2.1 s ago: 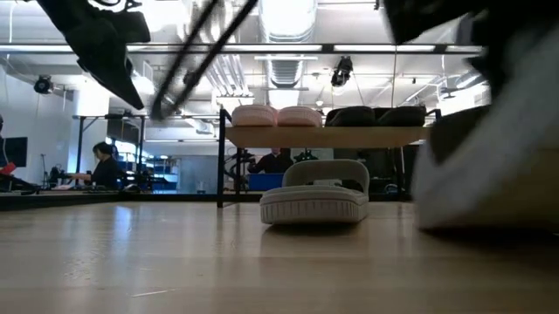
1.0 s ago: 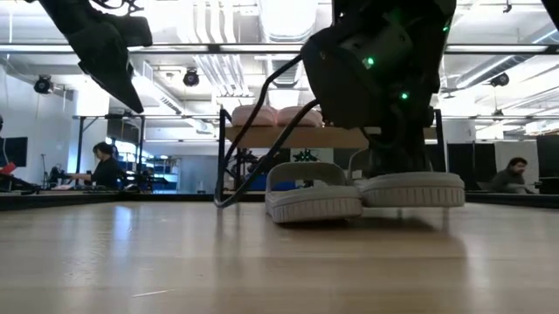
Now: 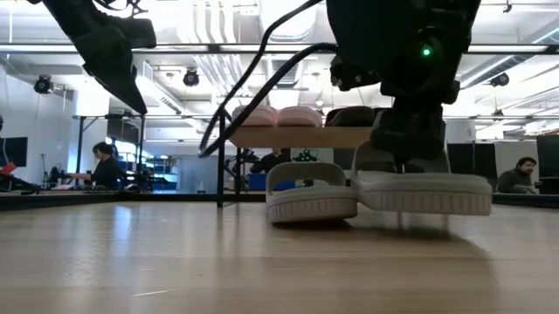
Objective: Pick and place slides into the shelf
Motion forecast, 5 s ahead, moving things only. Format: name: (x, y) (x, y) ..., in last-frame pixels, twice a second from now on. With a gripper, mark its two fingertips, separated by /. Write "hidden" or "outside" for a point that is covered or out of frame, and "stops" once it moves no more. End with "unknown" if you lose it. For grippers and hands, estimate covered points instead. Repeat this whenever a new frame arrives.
light gray slide sandal: (311, 194) (297, 194) (291, 194) (291, 193) (293, 193) (293, 193) (293, 193) (292, 193) (291, 192) (293, 192) (304, 191)
light gray slide sandal: (418, 180) (390, 198) (376, 198) (378, 197) (386, 192) (377, 191) stops
robot's right gripper: (399, 162)/(403, 146) (419, 160)/(423, 149) (457, 46)/(478, 74) (365, 210)/(365, 210) (423, 216)/(423, 216) (391, 209)/(391, 209) (409, 191)/(409, 191) (300, 239)/(300, 239) (313, 215)/(313, 215) (271, 192)/(271, 192) (273, 204)/(273, 204)

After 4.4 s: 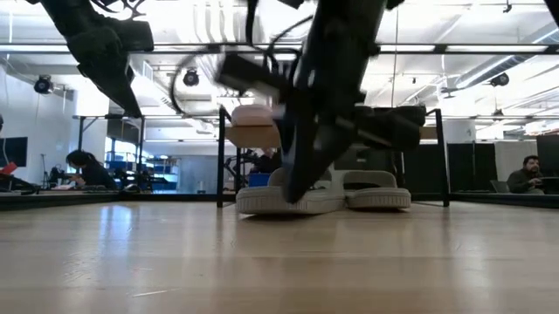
light gray slide sandal: (291, 192) (301, 192) (312, 191) (316, 191) (316, 191) (316, 191) (316, 191) (315, 191) (313, 191) stops
robot's left gripper: (140, 111)/(137, 105) (141, 111)/(138, 105) (140, 111)/(137, 105) (140, 111)/(137, 105) (141, 111)/(137, 105) (140, 111)/(137, 105) (141, 111)/(138, 105) (142, 111)/(139, 106) (131, 126)/(129, 122) (150, 115)/(151, 105) (161, 122)/(165, 112)
robot's right gripper: (288, 202)/(288, 202) (257, 200)/(257, 200) (320, 190)/(320, 190) (336, 162)/(336, 162) (418, 198)/(418, 198) (390, 190)/(390, 190) (375, 179)/(375, 179) (342, 198)/(342, 198) (335, 191)/(335, 191) (318, 179)/(318, 179) (329, 163)/(329, 163)

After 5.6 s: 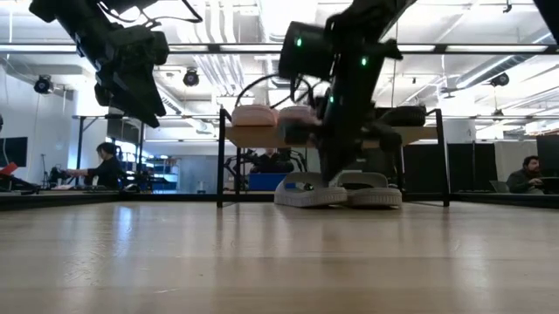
robot's left gripper: (158, 118)/(163, 106) (157, 119)/(161, 107) (154, 122)/(158, 111) (152, 128)/(155, 119) (145, 136)/(148, 128) (148, 135)/(151, 127) (203, 55)/(200, 35) (189, 10)/outside outside outside outside
robot's right gripper: (323, 180)/(323, 180) (313, 198)/(313, 198) (314, 170)/(314, 170) (391, 182)/(391, 182) (391, 201)/(391, 201) (374, 174)/(374, 174) outside outside outside outside outside

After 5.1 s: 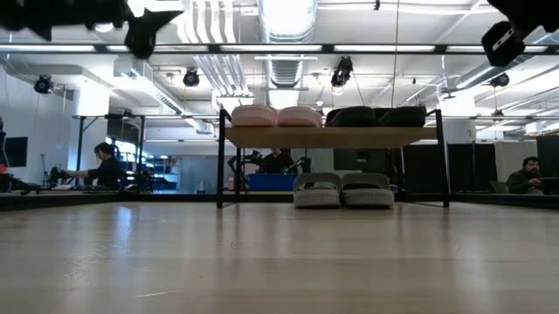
robot's left gripper: (181, 2)/outside (149, 53)/(136, 31) (152, 80)/(143, 60) (152, 91)/(146, 70) (147, 78)/(136, 57) (148, 80)/(137, 60) stops
robot's right gripper: outside (473, 21)/(473, 21) (461, 20)/(461, 20) (462, 23)/(462, 23) (458, 26)/(458, 26) stops

